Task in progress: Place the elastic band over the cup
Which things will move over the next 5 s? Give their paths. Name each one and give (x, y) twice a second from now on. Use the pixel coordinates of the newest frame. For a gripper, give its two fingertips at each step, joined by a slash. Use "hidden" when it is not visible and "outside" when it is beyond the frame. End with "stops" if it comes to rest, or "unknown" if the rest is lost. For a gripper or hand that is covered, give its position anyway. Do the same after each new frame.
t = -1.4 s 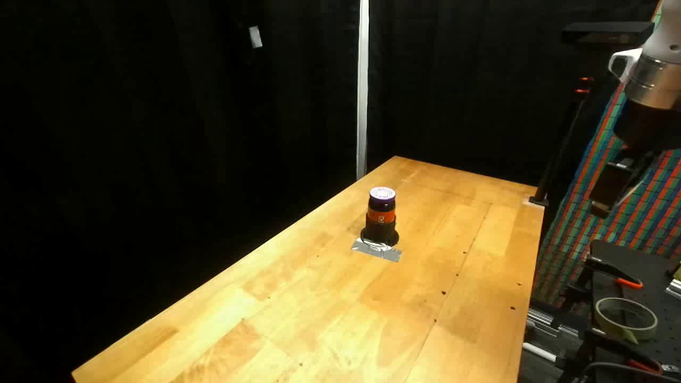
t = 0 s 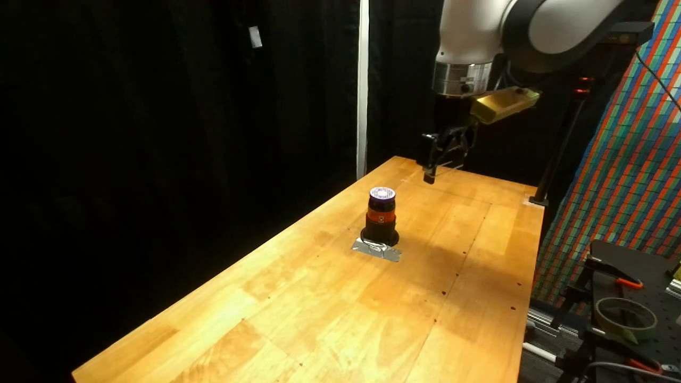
thin elastic band: (445, 167) (398, 180) (379, 181) (374, 187) (382, 192) (389, 196) (391, 202) stops
gripper: (457, 167)/(431, 181) (410, 179)/(385, 193) (388, 177)/(364, 191) (388, 184)/(363, 199) (395, 192)/(373, 207) (405, 193)/(386, 209) (410, 202)/(393, 217) (410, 213)/(403, 219) (413, 220)/(411, 222) (420, 220)/(417, 221) (417, 212)/(414, 212)

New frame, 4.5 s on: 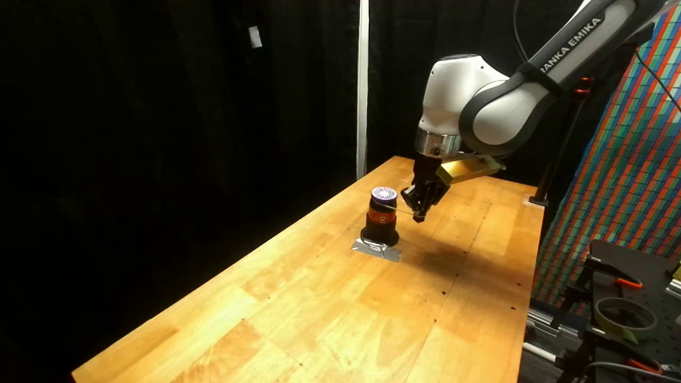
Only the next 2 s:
gripper: (420, 220)/(417, 221) (417, 211)/(414, 211) (413, 196)/(410, 195) (411, 190)/(408, 189) (409, 187)/(406, 186)

